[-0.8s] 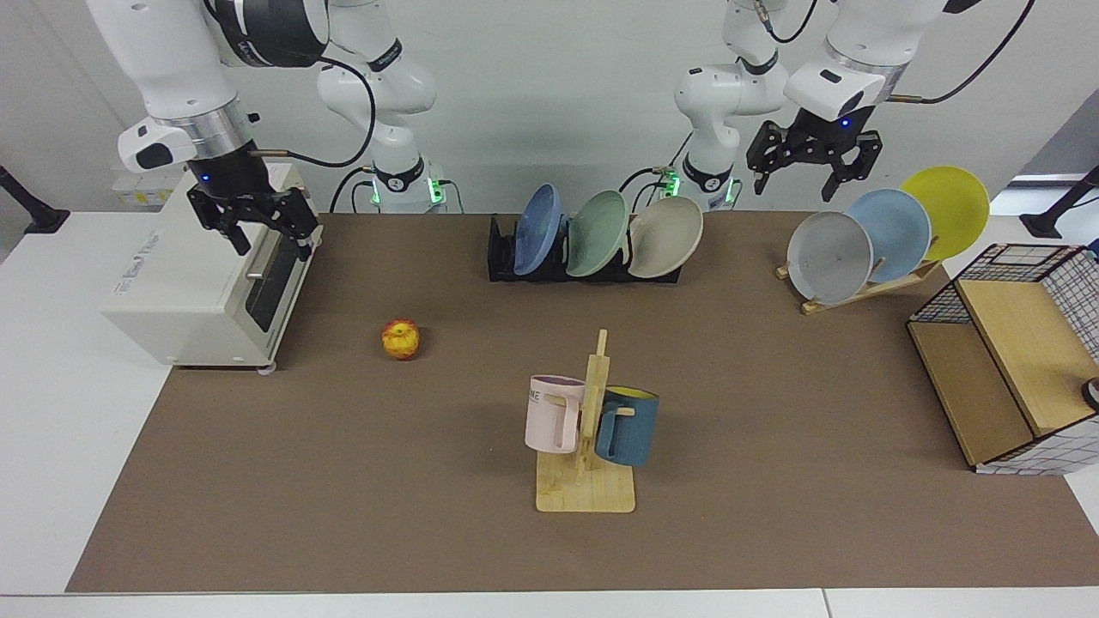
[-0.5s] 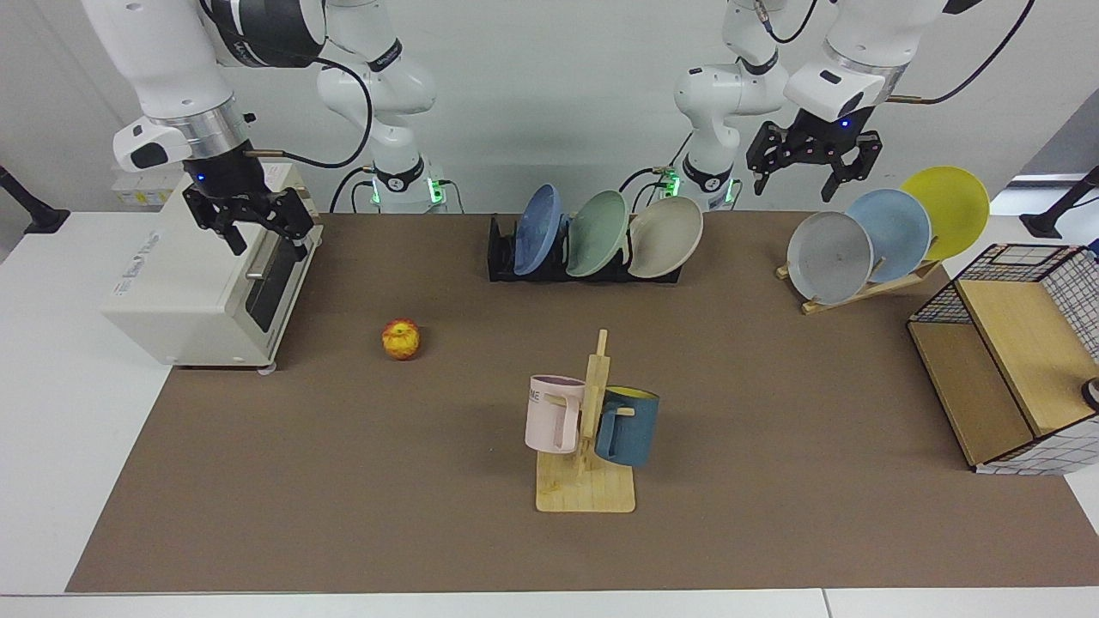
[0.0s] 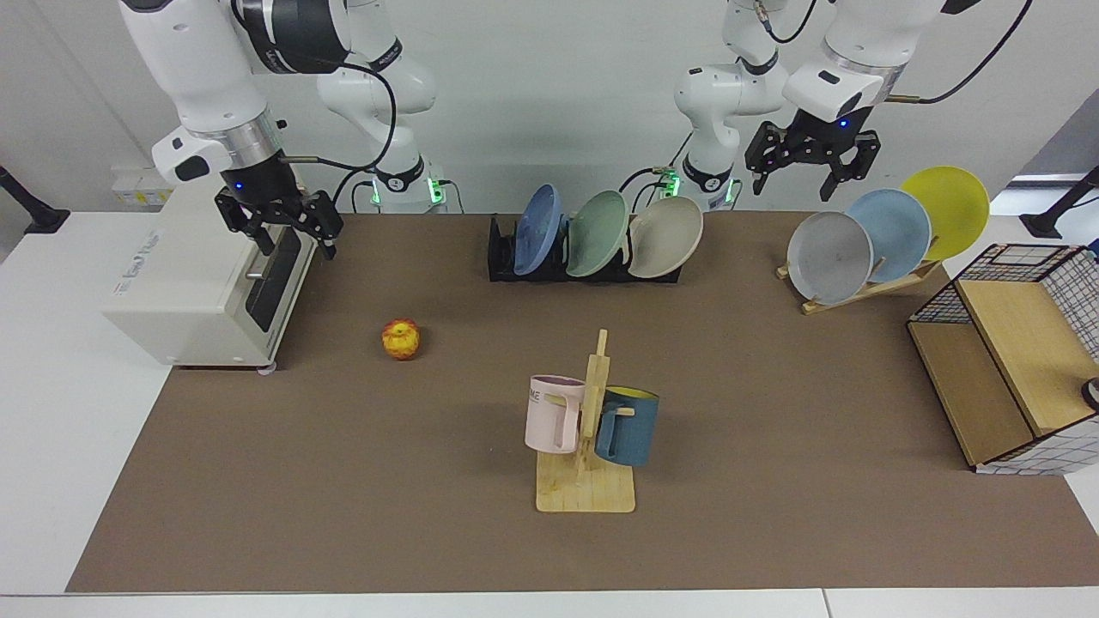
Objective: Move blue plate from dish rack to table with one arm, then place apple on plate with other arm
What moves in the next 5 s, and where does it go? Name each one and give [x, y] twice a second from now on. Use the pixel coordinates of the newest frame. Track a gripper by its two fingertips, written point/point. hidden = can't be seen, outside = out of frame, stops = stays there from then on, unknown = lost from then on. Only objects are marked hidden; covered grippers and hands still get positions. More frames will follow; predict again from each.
red-yellow apple: [400, 340] [400, 340] [400, 340] [400, 340] [400, 340] [397, 340] [389, 333] [369, 305] stops
blue plate: [538, 230] [538, 230] [538, 230] [538, 230] [538, 230] [538, 230] [538, 227] [540, 215] [559, 223] [601, 265] [599, 293]
left gripper: [270, 252]/[331, 258] [337, 308]/[395, 313] [360, 335]/[412, 342] [373, 348]/[422, 355] [378, 348]/[423, 355] [377, 348]/[419, 355] [370, 340]/[410, 347] [350, 312]/[395, 319] stops
right gripper: [757, 192]/[824, 199] [753, 192]/[821, 199] [682, 172]/[747, 181] [604, 177]/[663, 186] [552, 198]/[606, 205] [545, 208]/[580, 213] [549, 210]/[563, 214] [551, 196]/[563, 200] [579, 198]/[590, 203] [634, 246]/[642, 253] [637, 281]/[642, 290]

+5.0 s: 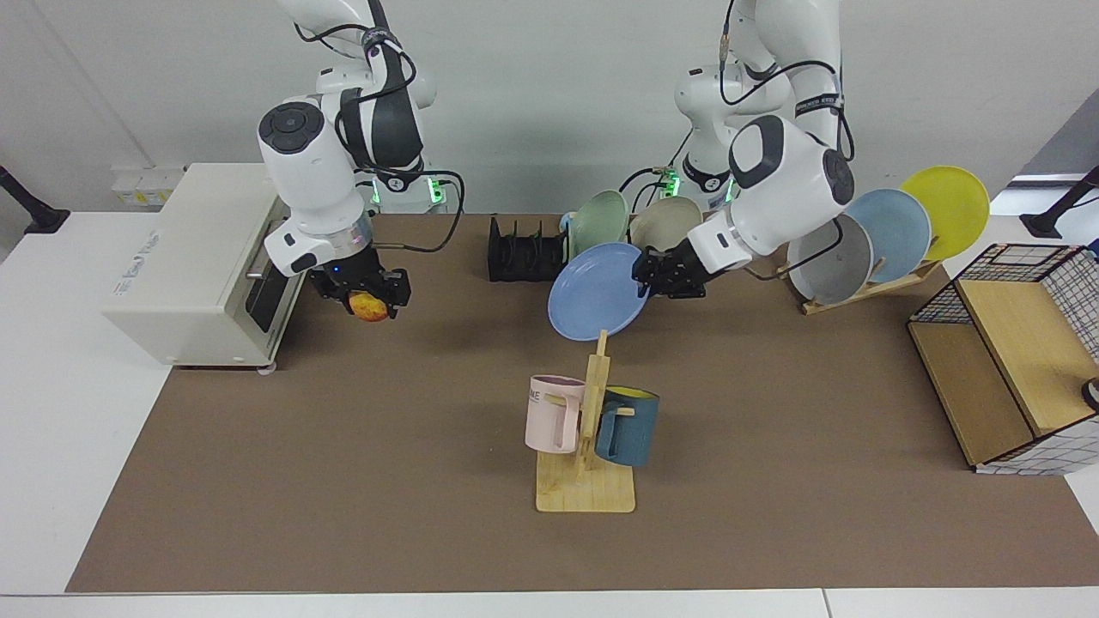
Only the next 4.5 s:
red-yellow apple: [368, 302] [366, 302] [367, 302] [383, 302] [439, 298] [521, 300] [574, 318] [588, 331] stops
blue plate: [599, 292] [601, 320] [598, 337] stops
left gripper: [349, 311]/[393, 318] [347, 310]/[392, 316] [348, 309]/[393, 316] [363, 309]/[408, 316] [419, 305]/[462, 313] [501, 306]/[541, 315] [555, 324]/[593, 332] [565, 336]/[611, 346] [518, 335]/[574, 341] [381, 345]/[445, 343]
right gripper: [637, 280]/[642, 288] [639, 311]/[642, 320] [636, 329]/[636, 339] [636, 330]/[645, 342] [671, 304]/[701, 316] [714, 248]/[763, 262] [726, 222]/[791, 237] [731, 219]/[799, 234] [771, 224]/[839, 233] [779, 225]/[847, 233]

